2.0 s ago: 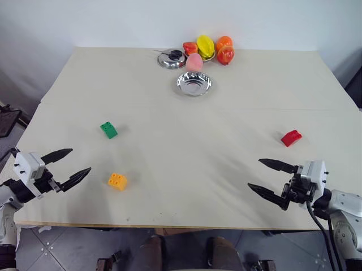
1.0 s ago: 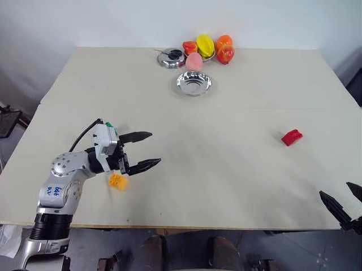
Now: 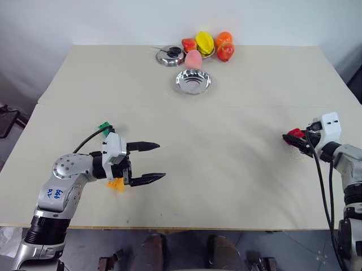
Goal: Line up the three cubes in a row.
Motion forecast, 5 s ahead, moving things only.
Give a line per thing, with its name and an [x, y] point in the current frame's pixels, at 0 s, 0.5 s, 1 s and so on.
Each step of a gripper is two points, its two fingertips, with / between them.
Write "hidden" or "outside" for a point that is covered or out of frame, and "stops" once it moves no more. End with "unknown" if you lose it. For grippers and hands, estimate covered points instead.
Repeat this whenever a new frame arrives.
red toy cube: [294, 137] [253, 150] [242, 156] [242, 155] [243, 155] [244, 155] [245, 155] [245, 155] [244, 155] [248, 156] [252, 157]
green toy cube: [106, 130] [105, 131] [104, 131] [102, 132] [105, 131] [106, 130] [109, 130] [111, 131] [184, 136] [205, 146] [213, 148]
left gripper: [160, 146]/[166, 174] [155, 145]/[161, 172] [144, 140]/[152, 166] [127, 132]/[139, 156] [67, 180]/[81, 197] [63, 139]/[87, 150] [88, 127]/[105, 136] [109, 126]/[118, 133] [187, 128]/[188, 143] [206, 140]/[209, 151] [214, 141]/[216, 154]
right gripper: [294, 131]/[283, 135] [245, 146]/[244, 157] [234, 146]/[235, 163] [235, 133]/[238, 160] [245, 159]/[249, 190] [247, 155]/[249, 186] [247, 153]/[247, 185] [248, 153]/[247, 185] [280, 158]/[276, 189] [271, 161]/[266, 193] [275, 166]/[269, 197]

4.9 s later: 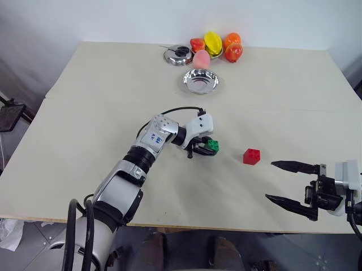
red toy cube: [252, 157] [251, 156] [248, 155] [245, 154] [244, 154] [242, 154] [242, 154] [245, 155] [245, 155] [243, 154] [241, 153]
green toy cube: [212, 147] [216, 152] [211, 152] [207, 152] [207, 152] [205, 152] [205, 152] [208, 153] [207, 153] [205, 153] [204, 153]
yellow toy cube: hidden hidden hidden [116, 182] [116, 182] [115, 183] [117, 182] [142, 160] [168, 150] [174, 152] [171, 151]
left gripper: [213, 141]/[215, 153] [218, 145]/[219, 158] [195, 121]/[195, 143] [152, 106]/[155, 135] [94, 167]/[105, 189] [90, 182]/[107, 199] [109, 178]/[124, 188] [139, 157]/[146, 167] [167, 145]/[168, 157] [166, 146]/[166, 159] [142, 140]/[145, 159]
right gripper: [270, 163]/[265, 195] [291, 177]/[285, 207] [286, 168]/[280, 198] [272, 157]/[268, 188] [248, 160]/[251, 196] [251, 167]/[254, 201] [262, 173]/[263, 206] [268, 175]/[265, 208] [275, 177]/[267, 210] [287, 177]/[275, 207] [307, 171]/[290, 196]

